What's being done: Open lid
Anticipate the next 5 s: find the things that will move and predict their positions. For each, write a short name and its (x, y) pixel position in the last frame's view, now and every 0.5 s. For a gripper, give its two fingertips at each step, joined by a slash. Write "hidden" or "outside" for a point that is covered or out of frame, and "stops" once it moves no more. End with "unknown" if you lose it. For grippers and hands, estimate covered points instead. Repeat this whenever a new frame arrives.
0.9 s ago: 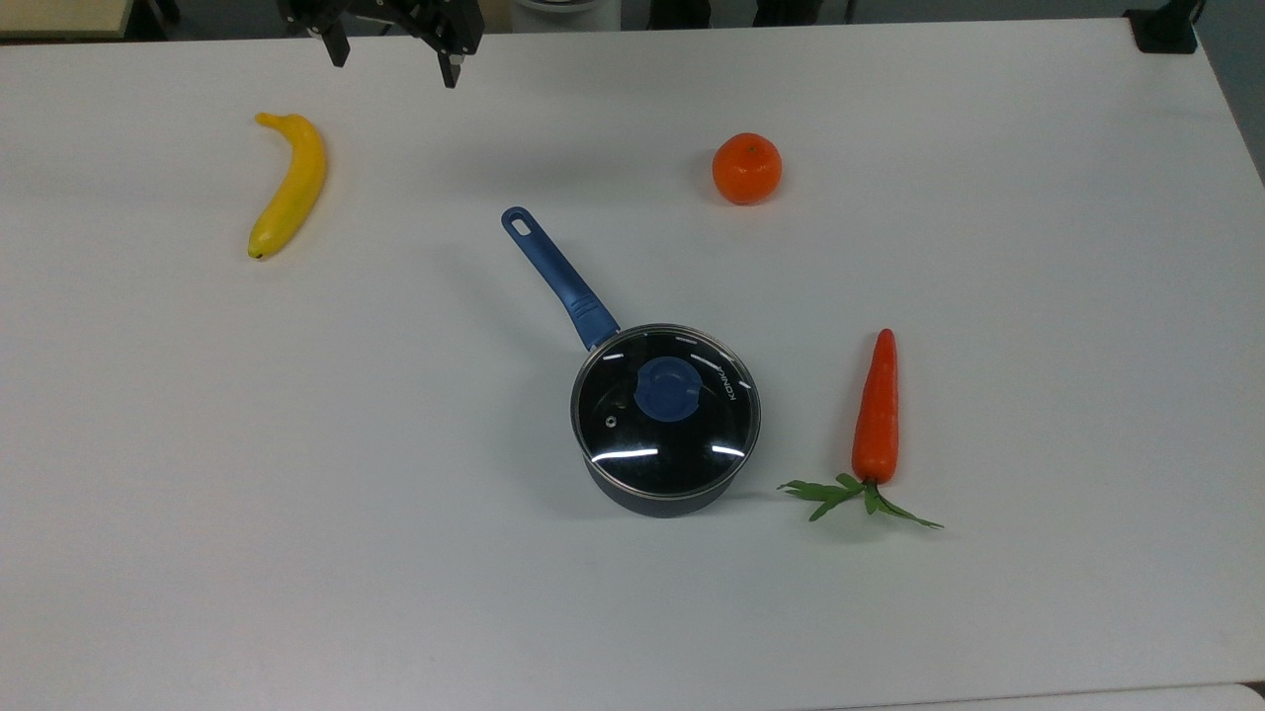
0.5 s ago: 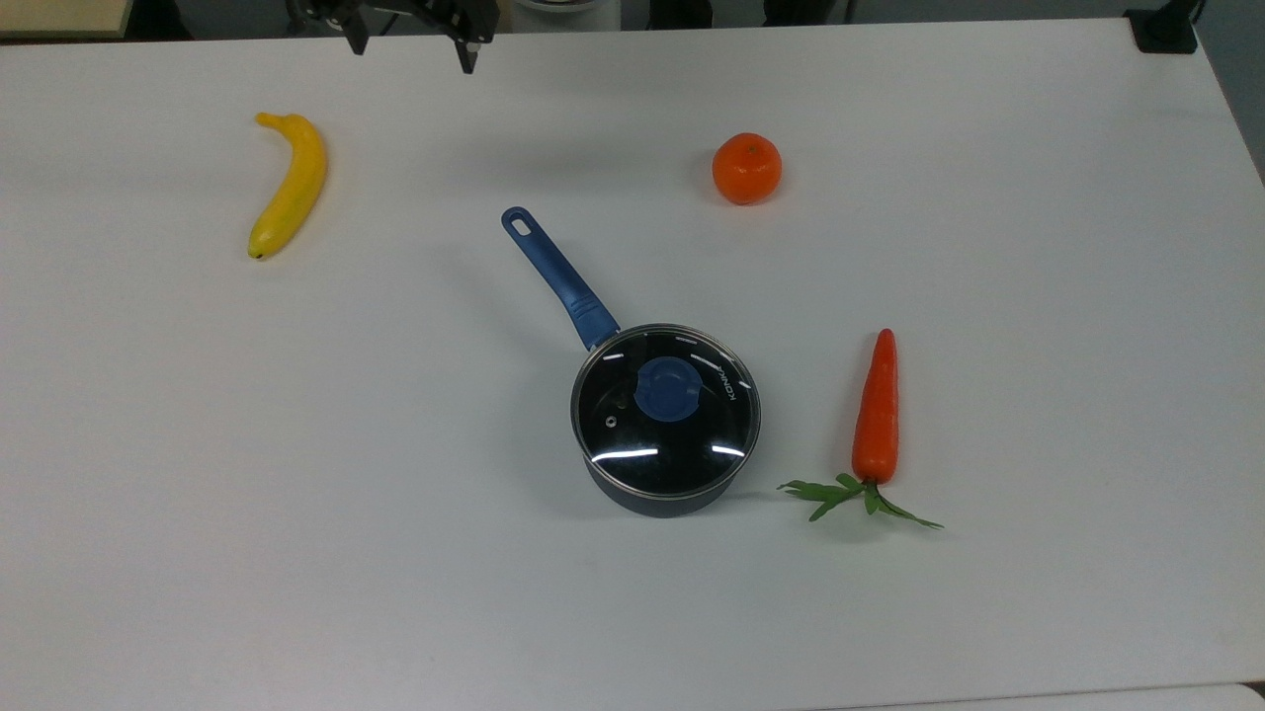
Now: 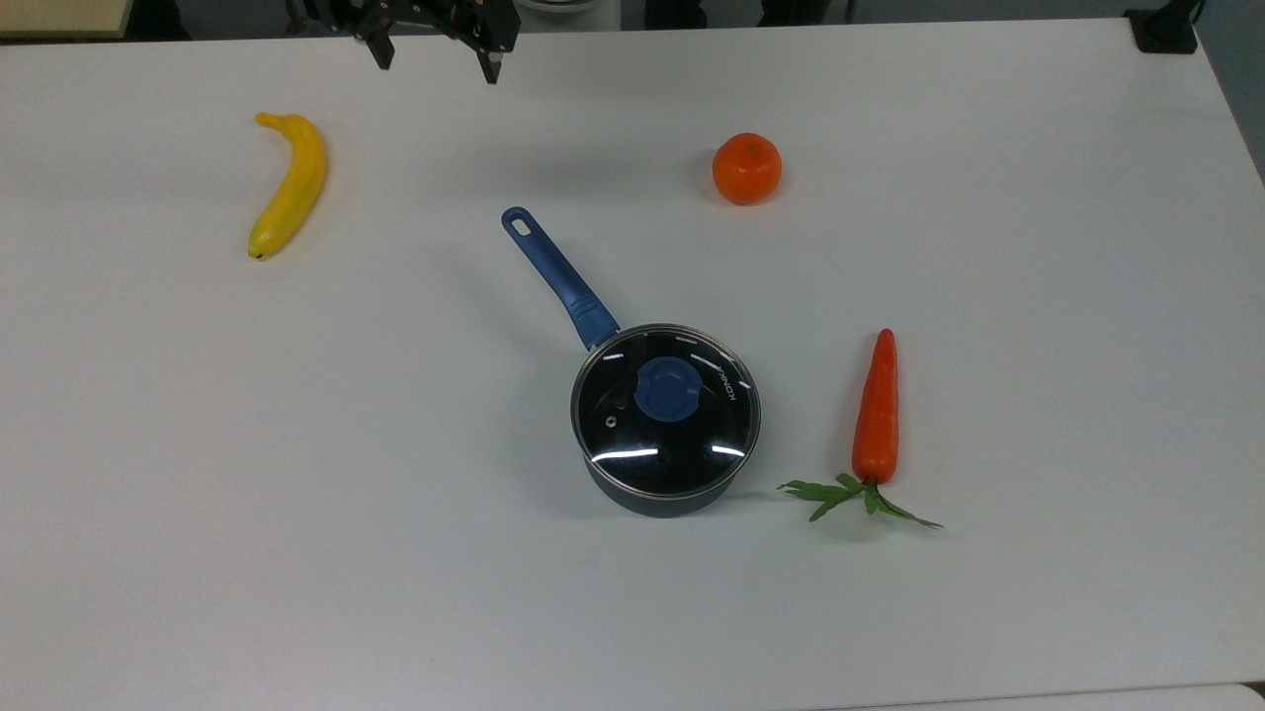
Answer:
glass lid with blue knob: (666, 411) (666, 411) (666, 411) (666, 411) (666, 411) (668, 412) (670, 412) (607, 380) (431, 353) (318, 345) (327, 369)
gripper: (394, 67)/(491, 80) (480, 213)/(580, 218) (573, 311)/(679, 313) (607, 374)/(709, 375) (618, 394)/(710, 395) (643, 401)/(709, 402) (643, 401)/(708, 402) (601, 355)/(672, 358) (390, 324)/(455, 340) (264, 309)/(319, 330) (306, 368)/(356, 389)

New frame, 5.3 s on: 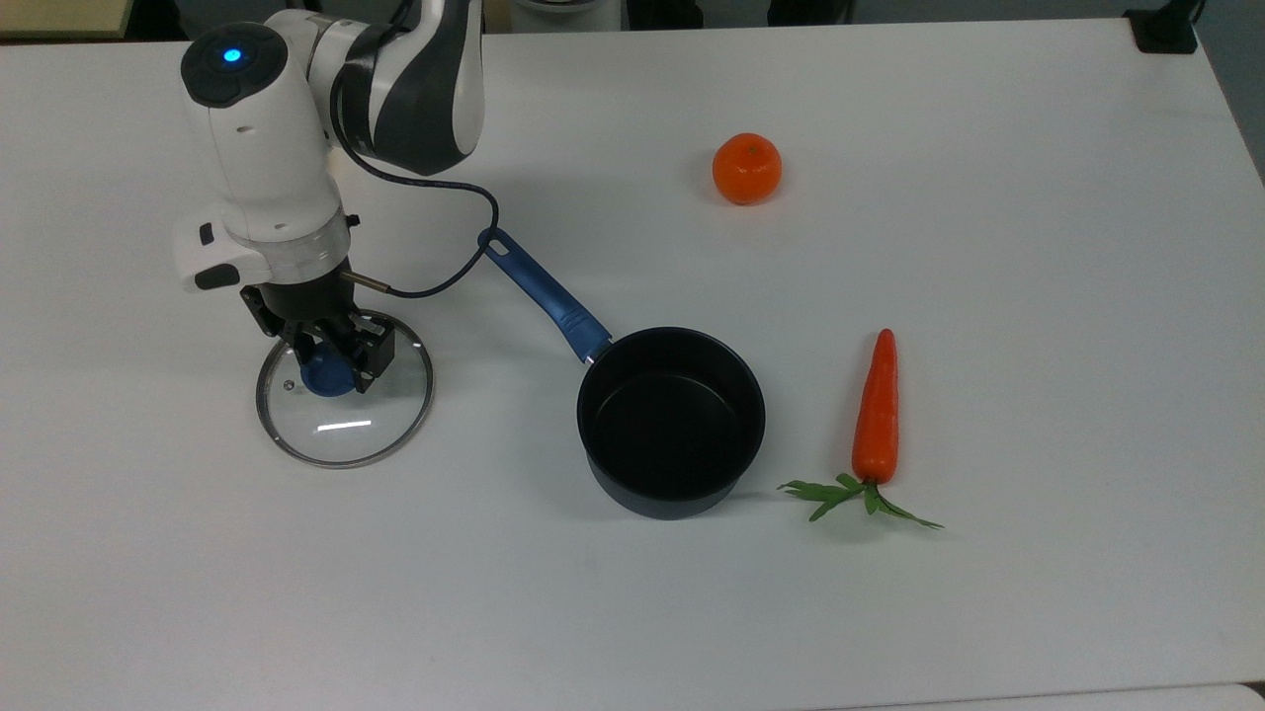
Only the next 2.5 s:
gripper: (315, 366)/(364, 386) (325, 354)/(377, 375) (307, 299)/(386, 328) (357, 136)/(453, 150) (401, 30)/(502, 29) (384, 25)/(484, 24)

